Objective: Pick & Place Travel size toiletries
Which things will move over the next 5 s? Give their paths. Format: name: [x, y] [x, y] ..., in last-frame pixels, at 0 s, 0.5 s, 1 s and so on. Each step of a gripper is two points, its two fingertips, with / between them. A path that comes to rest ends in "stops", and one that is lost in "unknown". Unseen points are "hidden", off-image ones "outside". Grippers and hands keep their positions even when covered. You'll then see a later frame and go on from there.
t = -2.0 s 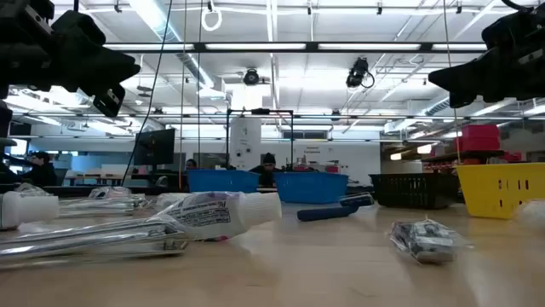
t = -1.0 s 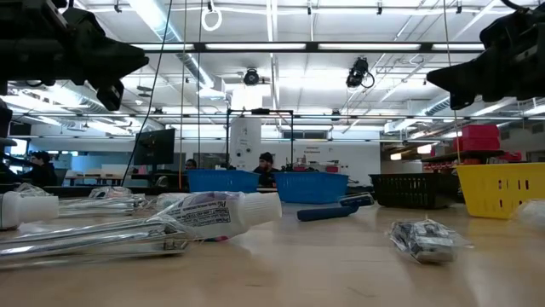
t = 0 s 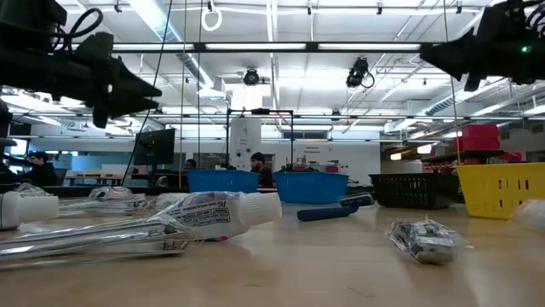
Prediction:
blue disposable razor: hidden hidden hidden hidden hidden hidden [222, 131] [231, 122] hidden hidden hidden
robot's left gripper: [159, 103]/[162, 92] [185, 73]/[185, 59] [185, 139]/[185, 131] [164, 197]/[163, 197] [158, 209]/[158, 209] [174, 194]/[176, 194] [244, 106]/[246, 105] [238, 152]/[241, 152] [236, 174]/[239, 174] [236, 177]/[239, 177] [236, 178]/[242, 178]
robot's right gripper: [420, 50]/[420, 52] [392, 22]/[391, 28] [322, 63]/[323, 74] [300, 98]/[302, 107] stops

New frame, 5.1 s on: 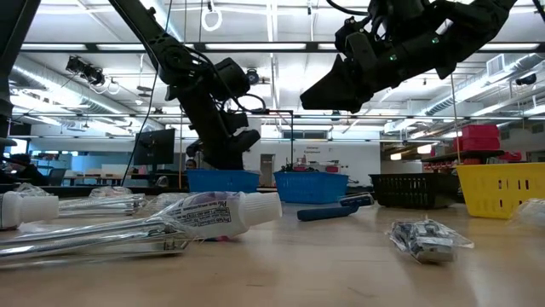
plastic-wrapped toothbrush: [196, 205] [196, 205] [196, 205] [196, 205] [196, 205] [196, 205] [211, 188] [256, 137] [297, 119] [313, 160] [313, 167]
robot's left gripper: [234, 177]/[242, 178] [242, 158]/[253, 158] [244, 104]/[251, 102] [219, 128]/[225, 122] [204, 161]/[209, 154] [213, 196]/[218, 193] [220, 208]/[222, 208] [274, 126]/[275, 125] [312, 113]/[314, 113] [318, 160]/[319, 161] [311, 166]/[313, 167]
robot's right gripper: [300, 99]/[302, 106] [300, 100]/[302, 106] [306, 113]/[308, 120] [307, 115]/[309, 121] [307, 115]/[309, 120] [307, 114]/[309, 121] [307, 115]/[309, 121] [344, 101]/[343, 107] [367, 116]/[369, 119] [363, 113]/[365, 116] [363, 113]/[365, 116]

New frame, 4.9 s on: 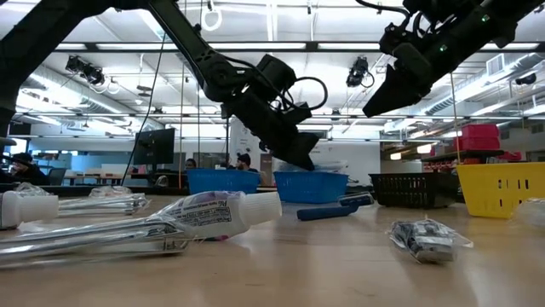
robot's left gripper: [310, 167]/[313, 168] [311, 165]/[318, 166] [312, 164]/[318, 164] [303, 171]/[304, 172] [313, 153]/[313, 153] [312, 156]/[316, 156] [307, 145]/[316, 145] [247, 83]/[251, 80] [203, 96]/[204, 90] [197, 135]/[197, 130] [210, 118]/[210, 113]
robot's right gripper: [363, 113]/[365, 116] [363, 113]/[365, 116] [363, 112]/[366, 116] [363, 112]/[365, 115] [363, 112]/[365, 116] [363, 112]/[365, 116] [363, 112]/[365, 116] [352, 94]/[354, 101] [336, 114]/[338, 120] [300, 75]/[300, 87] [249, 110]/[249, 119]

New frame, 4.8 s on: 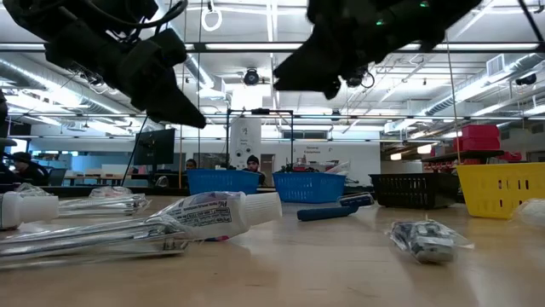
small clear toiletry packet: hidden hidden hidden hidden [358, 128] [405, 165] hidden hidden hidden hidden hidden
robot's left gripper: [205, 125]/[205, 121] [209, 119]/[209, 114] [209, 119]/[209, 115] [209, 120]/[209, 115] [208, 120]/[209, 116] [209, 120]/[209, 115] [209, 119]/[209, 114] [209, 119]/[210, 115] [207, 119]/[211, 117] [208, 117]/[212, 114] [214, 110]/[217, 106]
robot's right gripper: [272, 80]/[273, 91] [248, 175]/[245, 174] [252, 218]/[247, 213] [261, 210]/[259, 209] [369, 129]/[370, 128] [411, 169]/[414, 168] [415, 185]/[422, 181] [363, 137]/[371, 138] [363, 126]/[363, 135] outside/[356, 35] outside/[528, 164]

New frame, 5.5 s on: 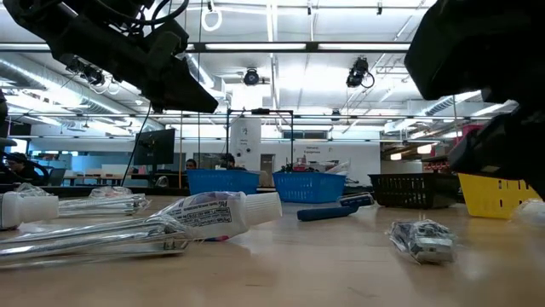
white toothpaste tube: hidden hidden [484, 98] [508, 143] hidden hidden hidden hidden hidden hidden hidden
blue disposable razor: [337, 208] [337, 208] [337, 208] [337, 208] [337, 208] [337, 208] [337, 208] [337, 208] [337, 208] [336, 208] [325, 202]
robot's right gripper: outside outside [499, 106]/[496, 108] [528, 144]/[528, 144] outside outside [446, 111]/[449, 115] [334, 69]/[332, 77] [326, 163]/[313, 168] [339, 220]/[330, 217] [313, 200]/[312, 199]

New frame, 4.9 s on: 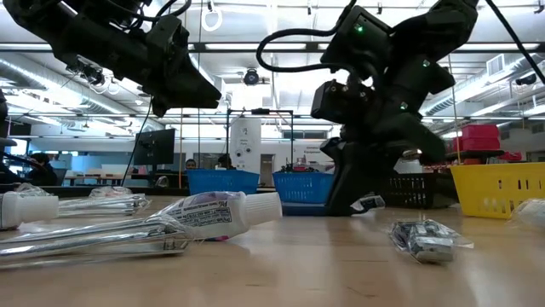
blue disposable razor: [332, 208] [296, 179] [275, 161] [275, 161] [276, 161] [276, 161] [263, 155] [237, 142] hidden hidden hidden
robot's left gripper: [217, 105]/[220, 97] [232, 120]/[232, 110] [262, 160]/[262, 153] [256, 171]/[256, 169] [259, 167]/[259, 164] [260, 165]/[260, 164] [260, 165]/[260, 164] [219, 143]/[221, 143] [214, 175]/[219, 174] [212, 155]/[221, 153] [140, 155]/[154, 154]
robot's right gripper: [328, 212]/[327, 212] [275, 163]/[275, 163] [275, 163]/[275, 162] [273, 161]/[273, 161] [273, 162]/[273, 161] [273, 162]/[273, 162] [270, 144]/[271, 143] [283, 83]/[289, 85] [284, 89]/[288, 90] stops

